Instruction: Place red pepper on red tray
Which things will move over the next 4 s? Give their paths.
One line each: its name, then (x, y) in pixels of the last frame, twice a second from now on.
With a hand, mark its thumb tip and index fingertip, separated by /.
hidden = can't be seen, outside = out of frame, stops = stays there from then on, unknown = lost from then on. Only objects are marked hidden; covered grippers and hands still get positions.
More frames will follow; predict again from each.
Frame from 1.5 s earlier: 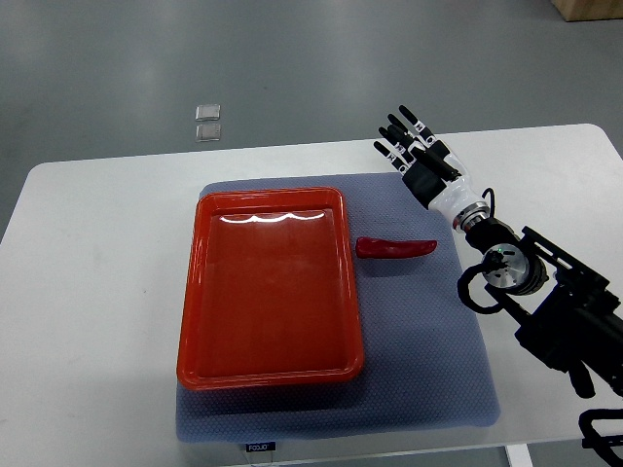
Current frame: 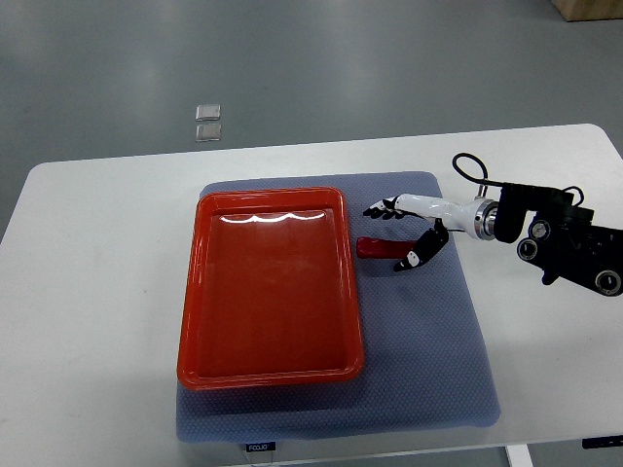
red pepper: (394, 248) (394, 249) (397, 229) (354, 230) (279, 255) (272, 270) (277, 277) stops
black and white robot hand: (396, 269)/(366, 213) (394, 264)/(370, 230) (397, 238)/(375, 216) (354, 236)/(333, 219) (278, 259)/(259, 244) (271, 273)/(251, 260) (271, 271)/(242, 231) (340, 178)/(318, 123) (421, 126)/(402, 76)

